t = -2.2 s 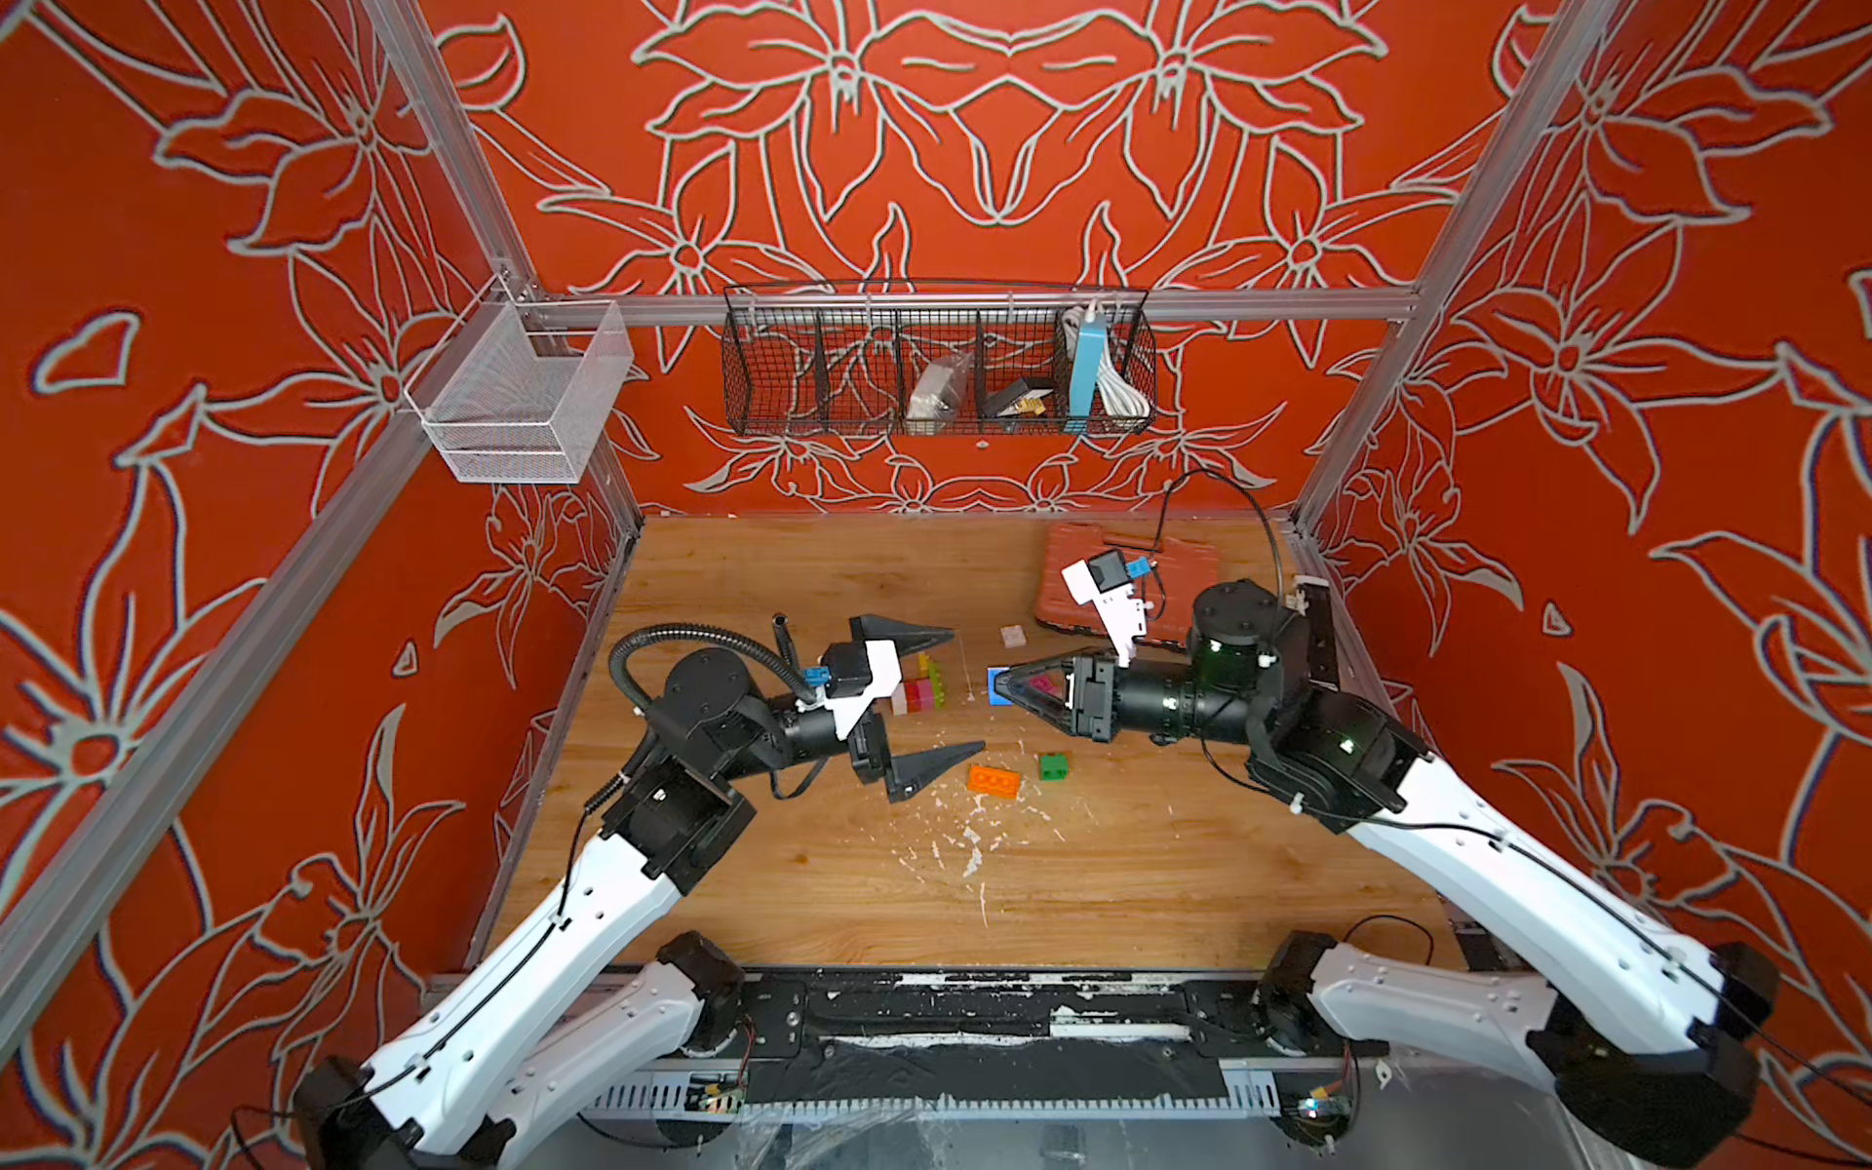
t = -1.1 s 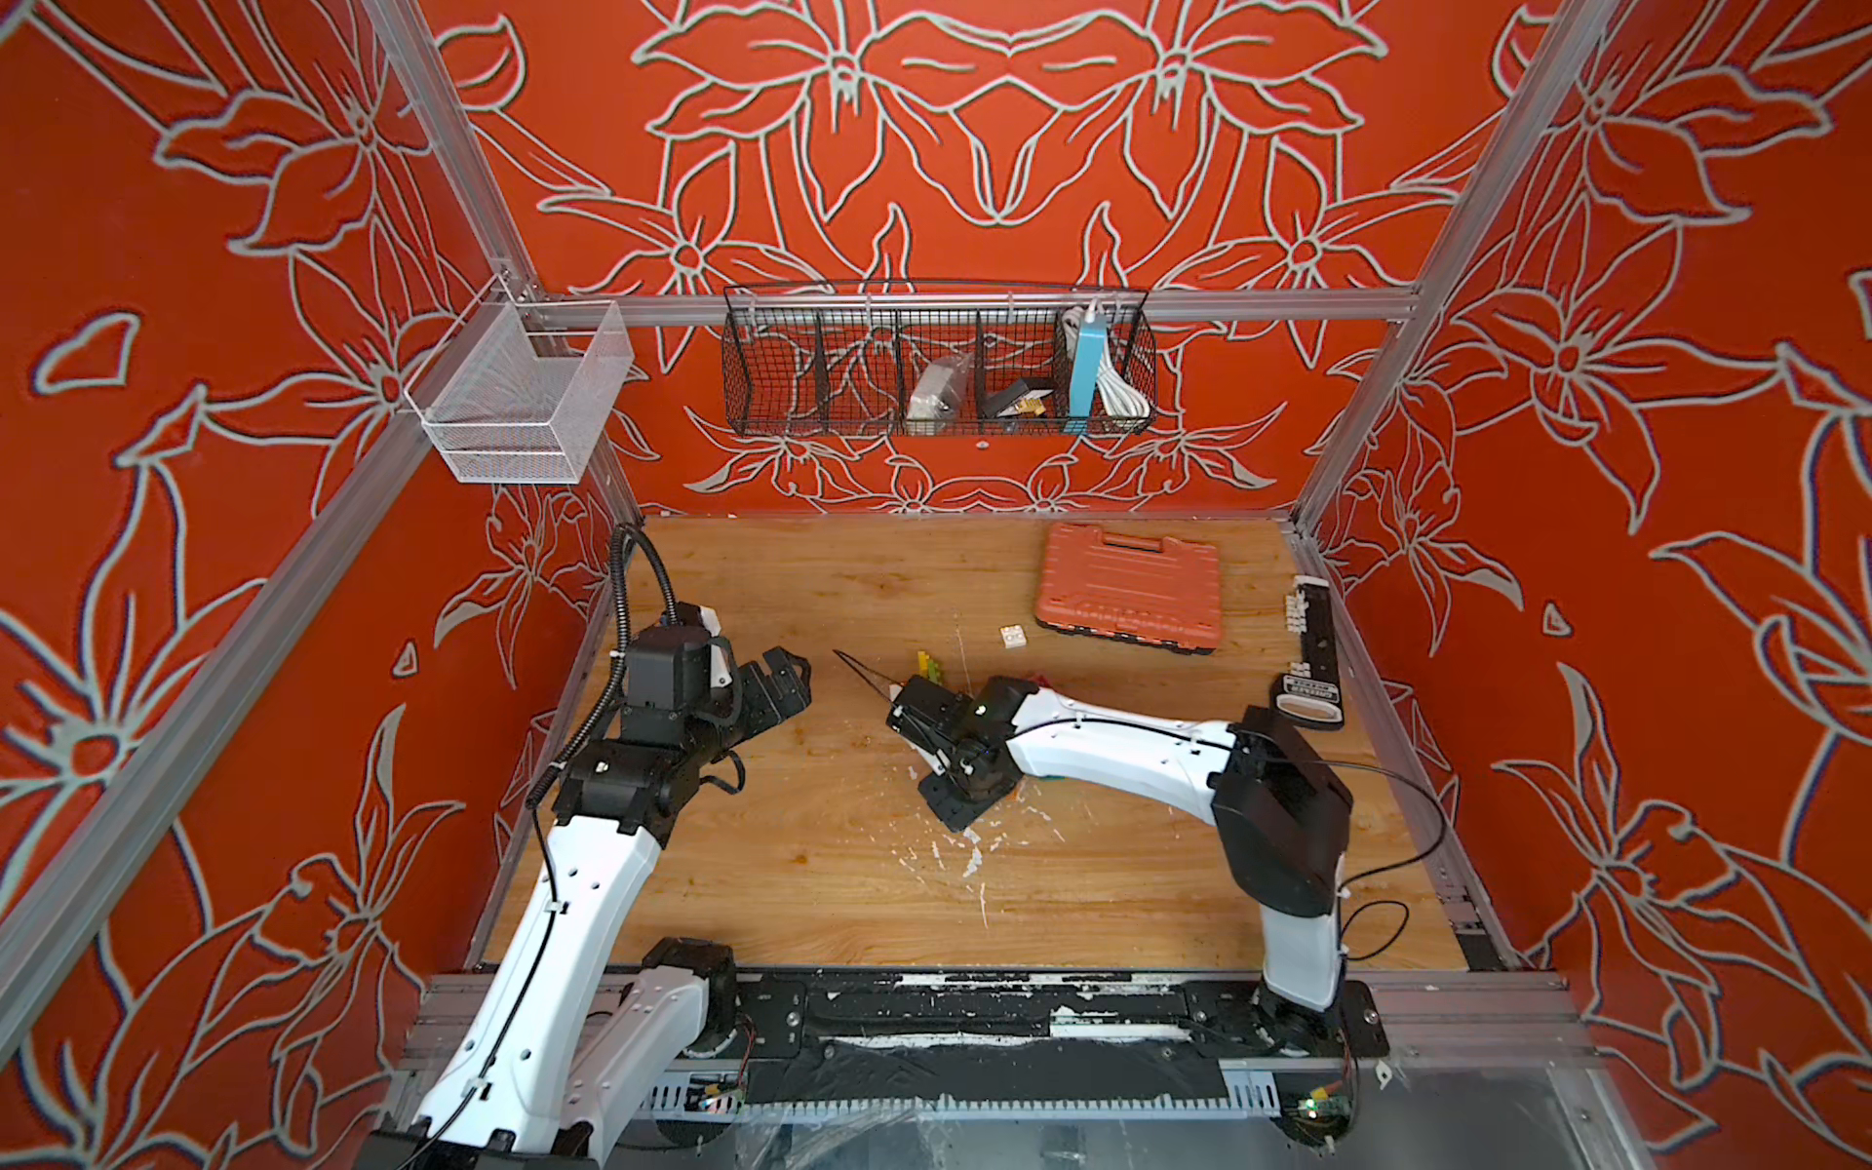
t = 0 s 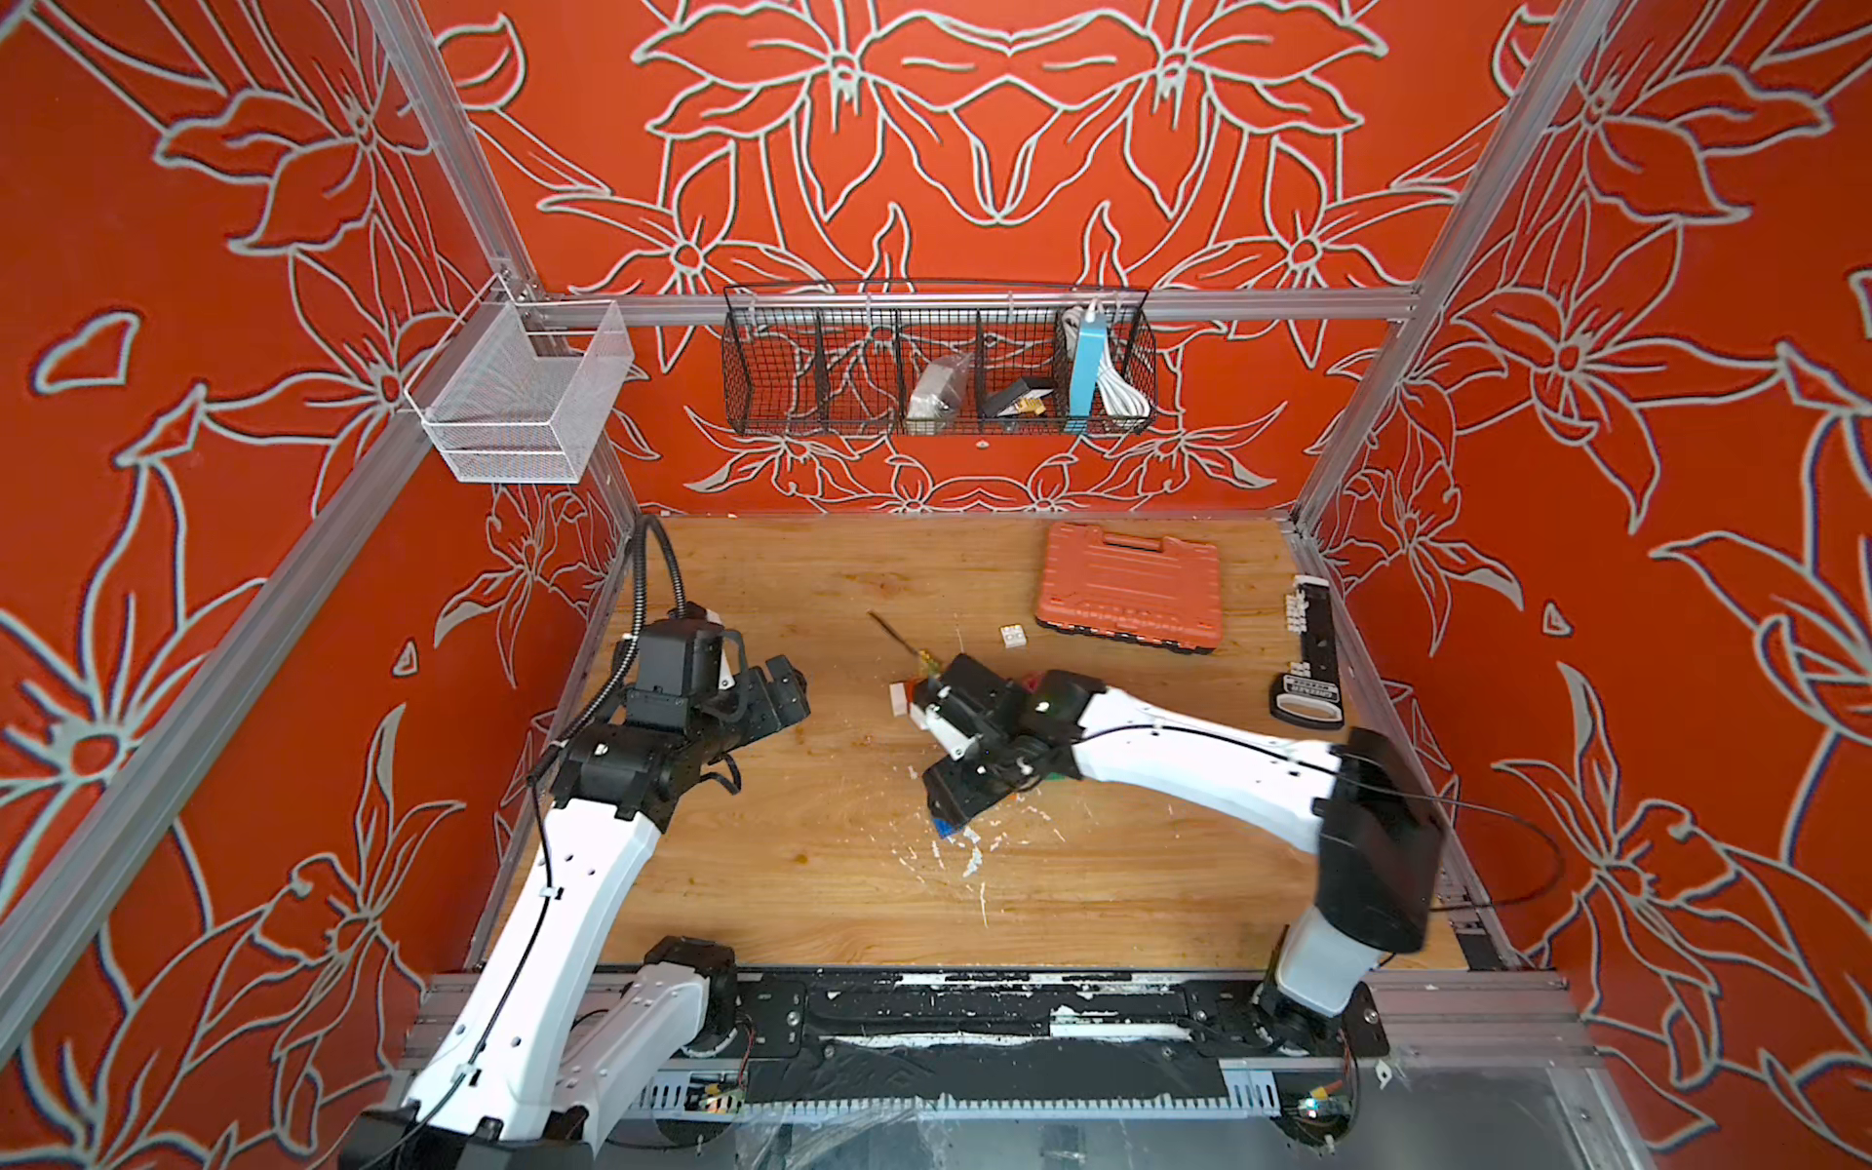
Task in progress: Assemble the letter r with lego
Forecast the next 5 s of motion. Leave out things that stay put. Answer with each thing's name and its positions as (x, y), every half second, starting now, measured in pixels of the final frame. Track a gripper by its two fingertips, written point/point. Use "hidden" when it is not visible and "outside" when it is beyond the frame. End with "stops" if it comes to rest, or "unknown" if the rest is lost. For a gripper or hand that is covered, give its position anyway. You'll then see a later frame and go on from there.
robot's left gripper: (732, 712)/(804, 681) (899, 747)/(975, 754) (1005, 757)/(1068, 768) (1033, 760)/(1076, 769) (1041, 765)/(1074, 773) (1046, 768)/(1069, 774) (1038, 744)/(1062, 754) (999, 735)/(1017, 757) (973, 748)/(982, 780) stops
robot's right gripper: (934, 805)/(971, 781) (1115, 743)/(1151, 753) (1170, 751)/(1204, 769) (1187, 758)/(1224, 776) (1187, 759)/(1224, 777) (1187, 759)/(1225, 777) (1171, 747)/(1221, 768) (1074, 728)/(1115, 730) (993, 756)/(1027, 741) (958, 780)/(990, 763) (950, 777)/(975, 765)

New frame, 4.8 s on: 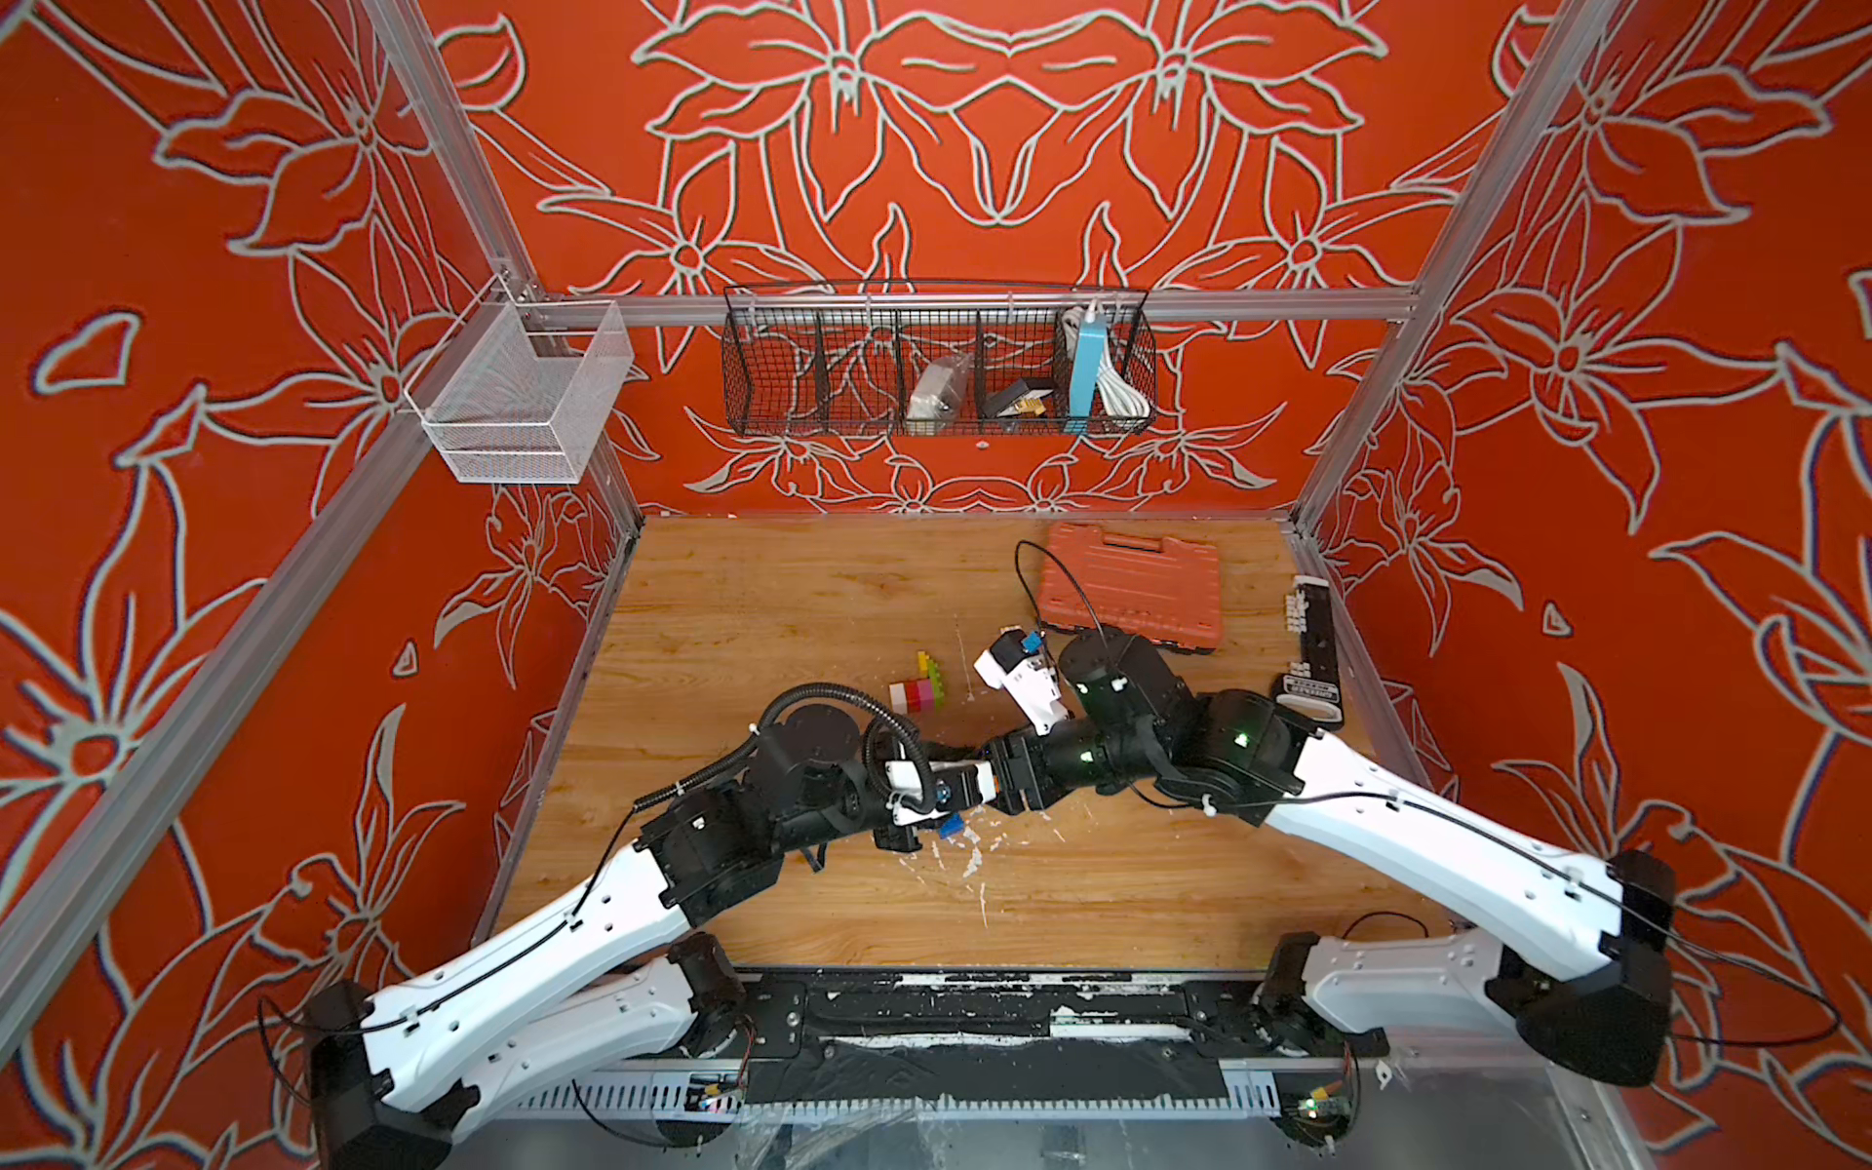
green lego brick: hidden hidden hidden (1021, 743) hidden hidden hidden hidden (951, 819) stops
robot's left gripper: (973, 755)/(979, 787) (973, 757)/(978, 789) (970, 757)/(975, 788) (957, 716)/(983, 812) (888, 712)/(950, 758) (831, 756)/(891, 735) (827, 796)/(880, 760) (839, 827)/(882, 779) stops
robot's right gripper: (949, 782)/(981, 766) (953, 775)/(973, 766) (950, 774)/(969, 766) (979, 747)/(999, 740) (1016, 777)/(1040, 768) (1005, 772)/(1029, 765) (996, 783)/(1020, 774) (944, 811)/(967, 801) stops

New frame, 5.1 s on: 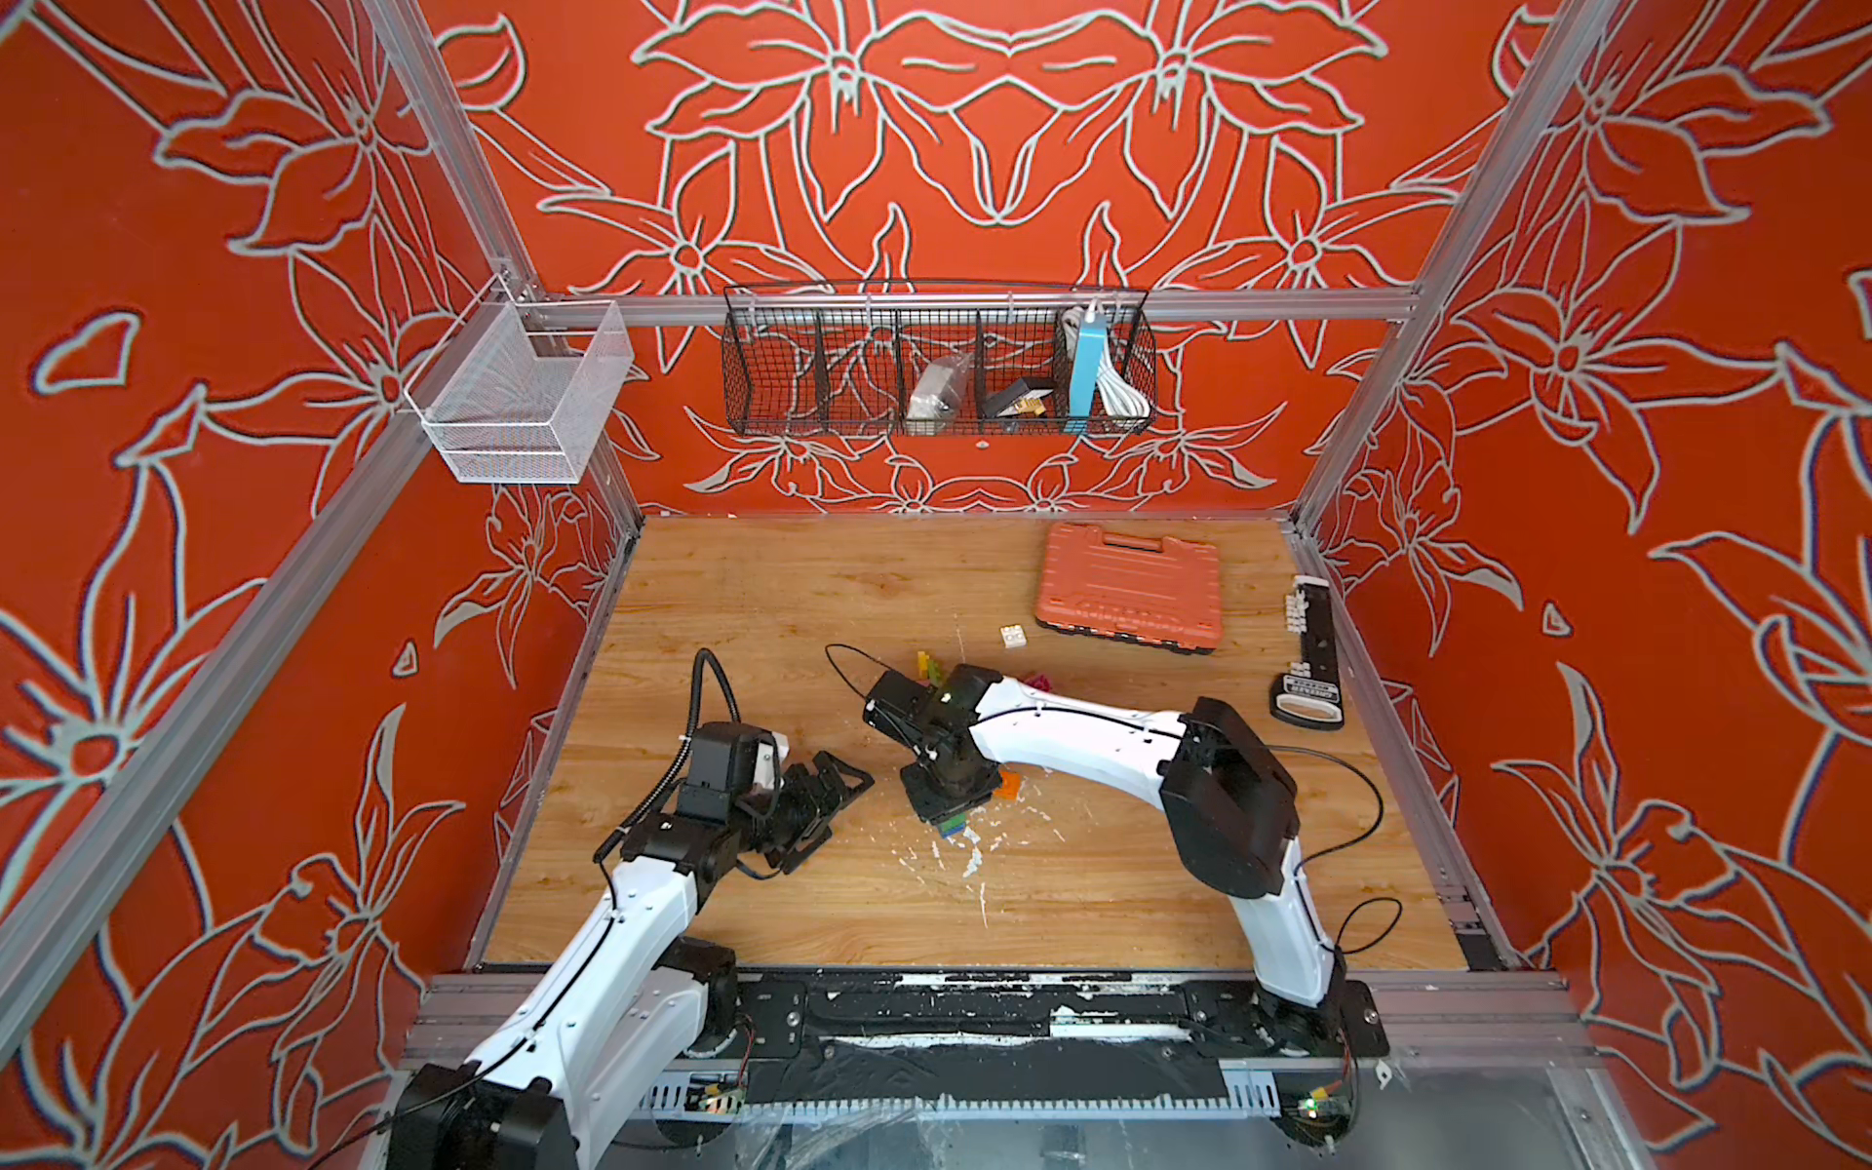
robot's left gripper: (831, 830)/(870, 781) (829, 827)/(870, 779) (824, 821)/(866, 773) (820, 816)/(864, 768) (817, 815)/(863, 768) (838, 755)/(903, 728) (956, 701)/(1026, 695) (1005, 684)/(1067, 676) (1012, 692)/(1066, 681) (1019, 694)/(1060, 685) (1022, 695)/(1050, 690)
robot's right gripper: (936, 814)/(958, 804) (940, 821)/(962, 811) (938, 816)/(960, 806) (925, 795)/(946, 784) (918, 811)/(959, 790) (990, 723)/(1053, 707) (1129, 701)/(1190, 712) (1182, 711)/(1229, 739) stops

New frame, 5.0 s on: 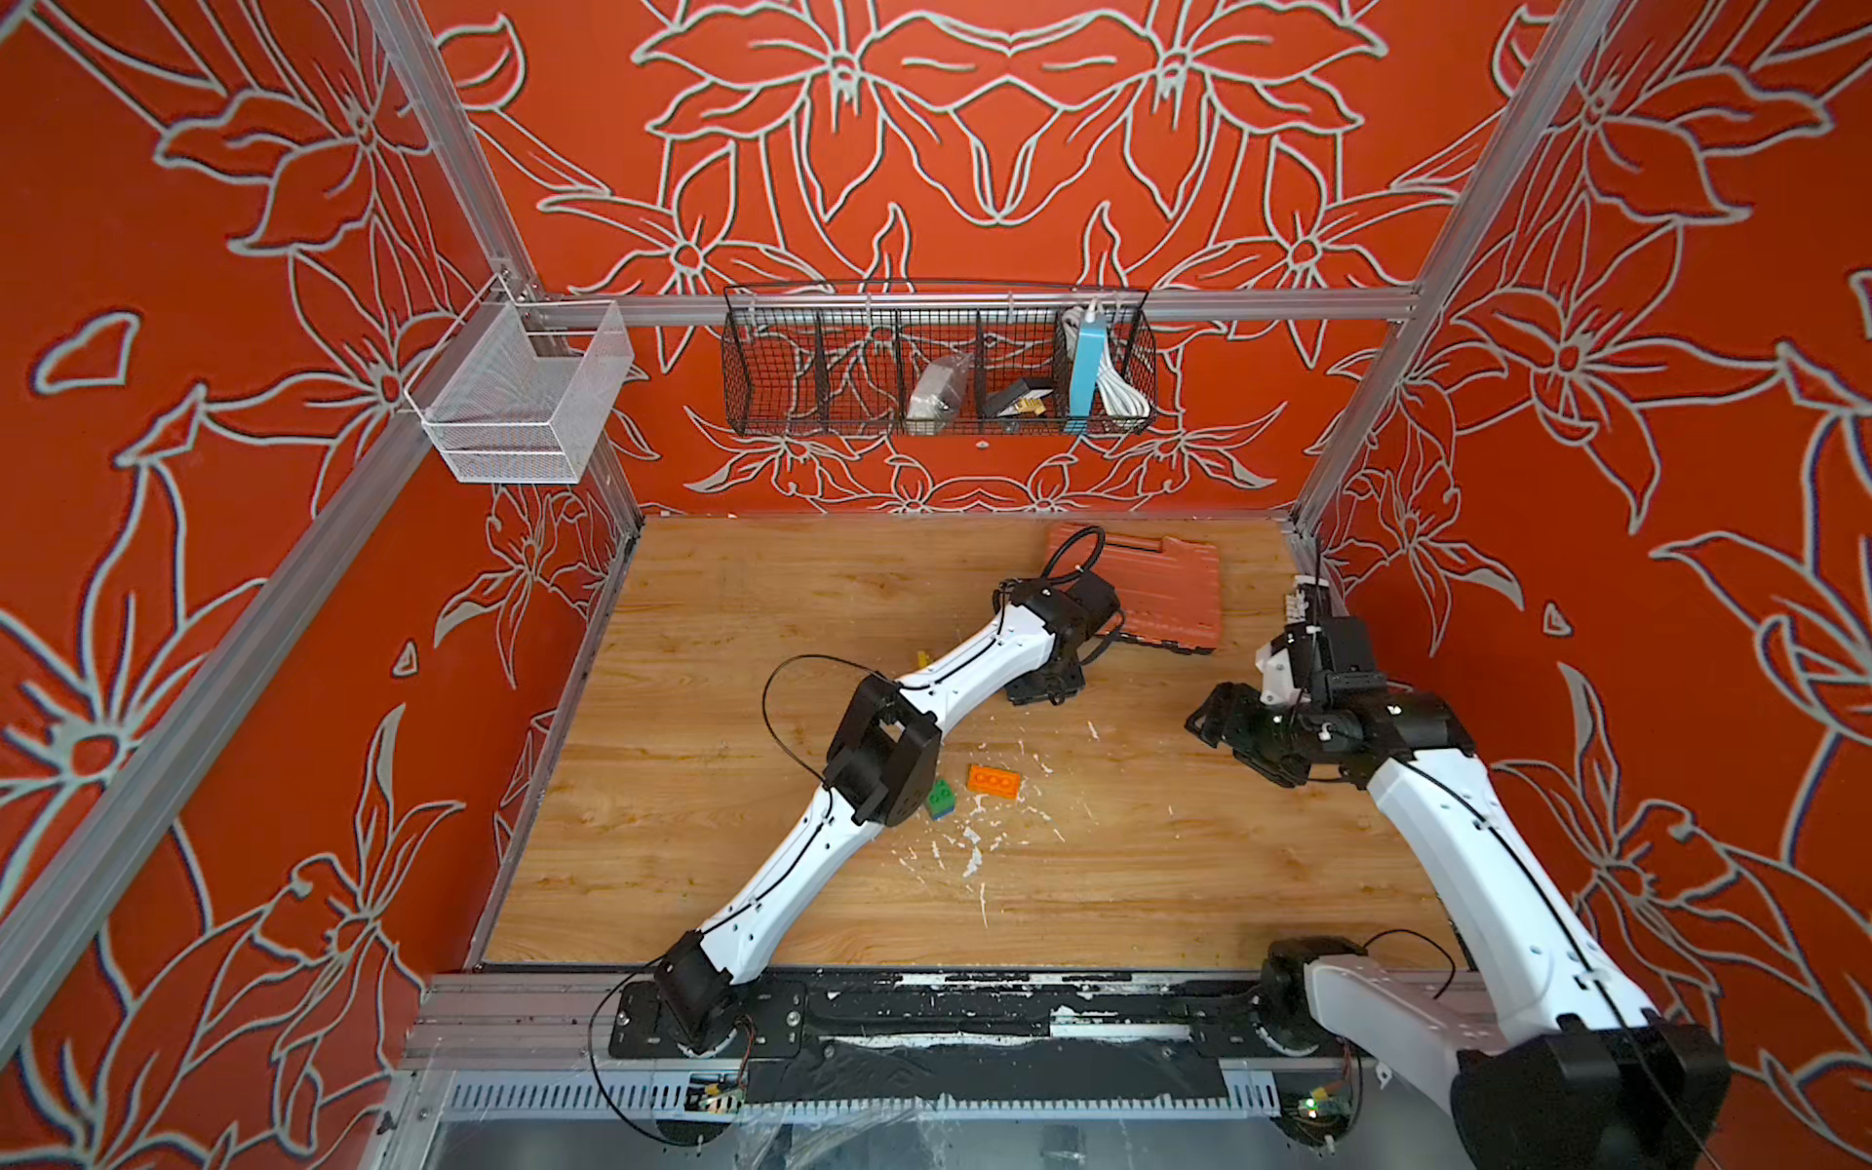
pink lego brick: hidden hidden (1056, 620) (980, 638) (944, 639) (957, 635) (959, 637) (959, 641) (967, 643) (1014, 657) (1076, 684)
robot's left gripper: (1022, 695)/(1050, 690) (1035, 693)/(1056, 694) (1054, 618)/(1073, 629) (974, 643)/(987, 667) (950, 625)/(961, 658) (966, 616)/(972, 653) (972, 621)/(976, 659) (974, 627)/(977, 665) (976, 627)/(978, 665) (946, 614)/(969, 724) (854, 684)/(921, 700)
robot's right gripper: (1189, 723)/(1235, 749) (1196, 710)/(1243, 736) (1175, 650)/(1216, 671) (1067, 642)/(1095, 650) (993, 655)/(1007, 646) (989, 635)/(989, 631) (966, 647)/(965, 645) (958, 650)/(957, 649) (958, 650)/(957, 649) (1013, 644)/(1026, 639) (1073, 705)/(1100, 700)

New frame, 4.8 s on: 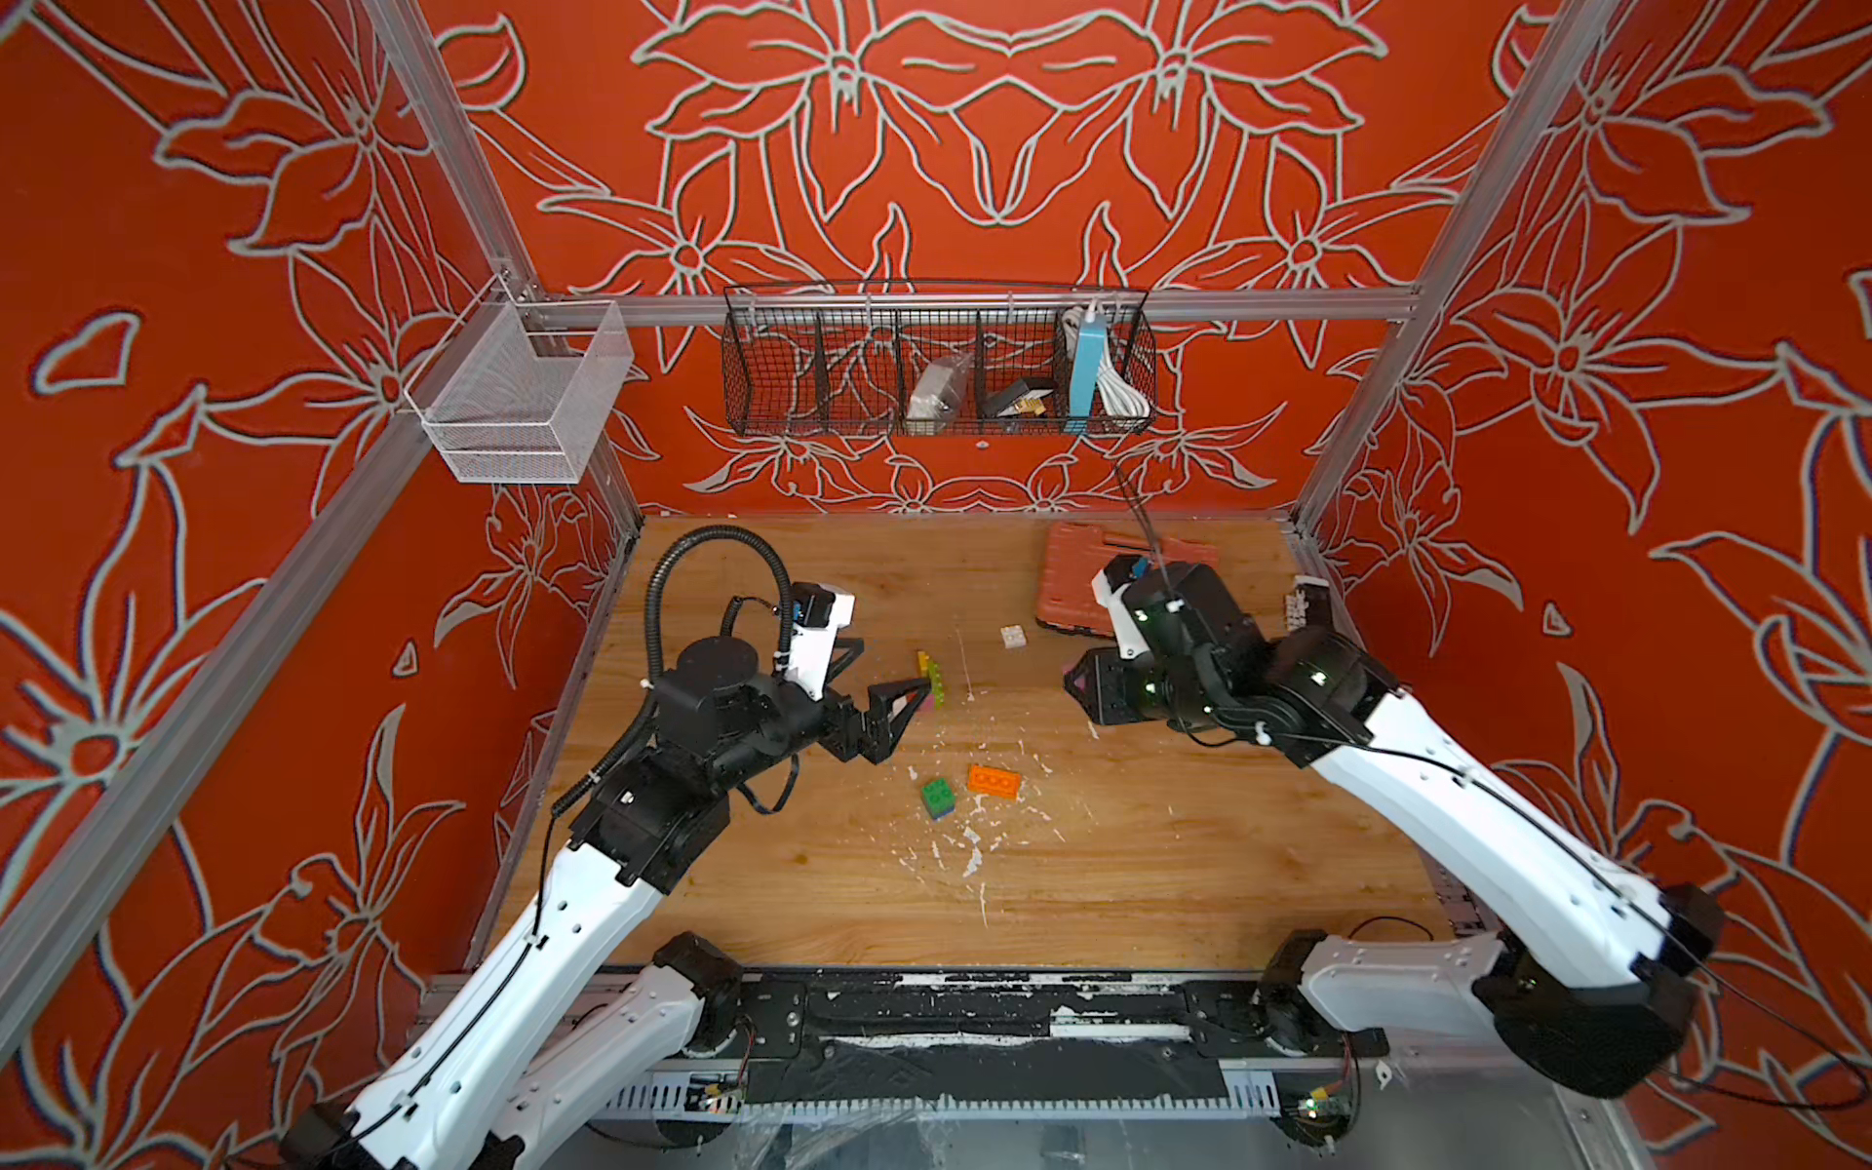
pink lego brick: (1076, 684) hidden hidden hidden hidden (939, 796) (939, 796) (939, 796) hidden hidden hidden
robot's left gripper: (867, 647)/(930, 685) (829, 759)/(900, 750) (813, 820)/(882, 794) (819, 825)/(883, 793) (826, 840)/(874, 793) stops
robot's right gripper: (1067, 681)/(1093, 679) (1070, 739)/(1095, 733) (1006, 780)/(1030, 771) (947, 781)/(970, 772) (928, 789)/(950, 779) (932, 798)/(954, 788) stops

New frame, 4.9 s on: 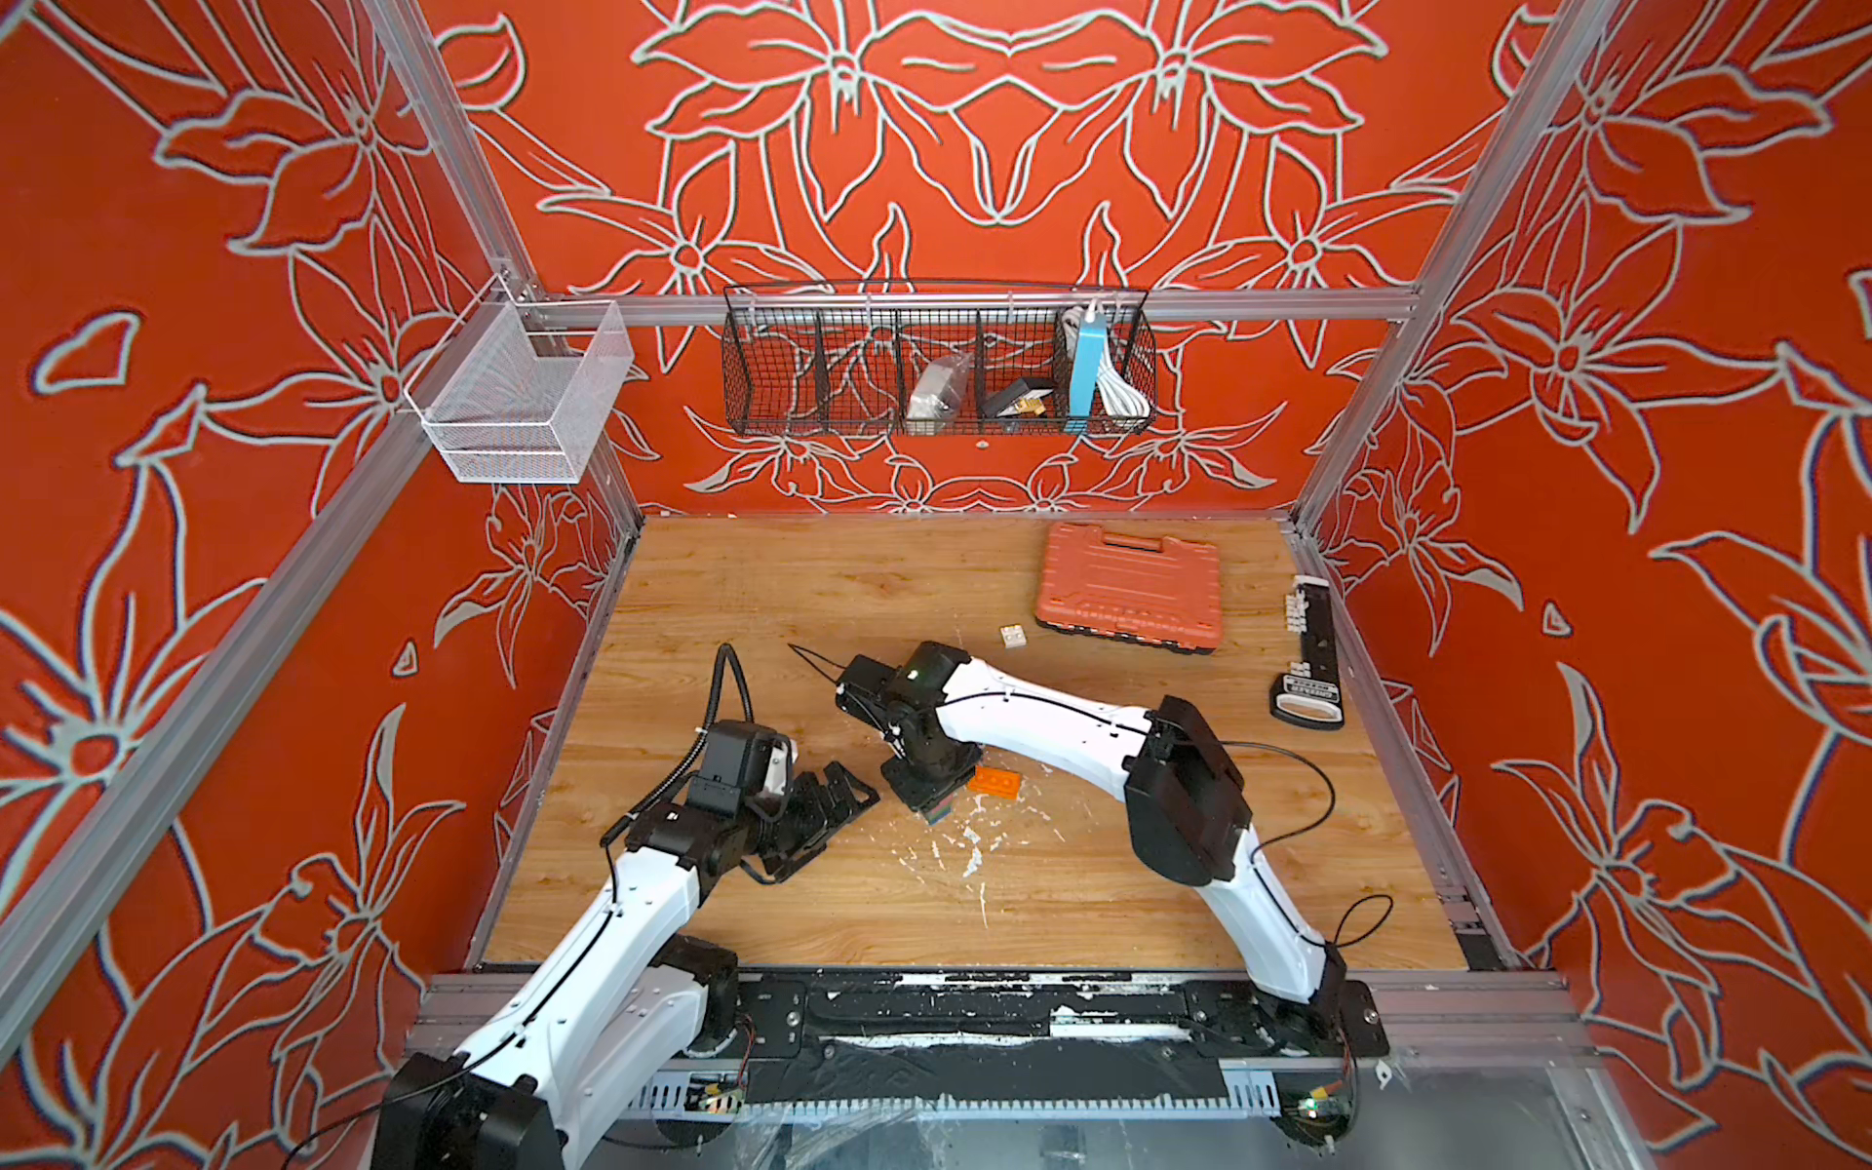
robot's left gripper: (826, 842)/(876, 797) (827, 842)/(876, 798) (827, 845)/(876, 802) (827, 846)/(876, 802) (827, 845)/(875, 801) (813, 820)/(865, 779) (835, 759)/(891, 737) (952, 664)/(1004, 659) (989, 636)/(1035, 636) stops
robot's right gripper: (925, 808)/(944, 793) (924, 810)/(943, 793) (920, 809)/(942, 797) (922, 803)/(945, 795) (923, 812)/(945, 801) (908, 782)/(965, 757) (1019, 721)/(1074, 714) (1145, 717)/(1196, 729) (1170, 726)/(1221, 739) (1170, 736)/(1222, 749) (1169, 742)/(1220, 755)

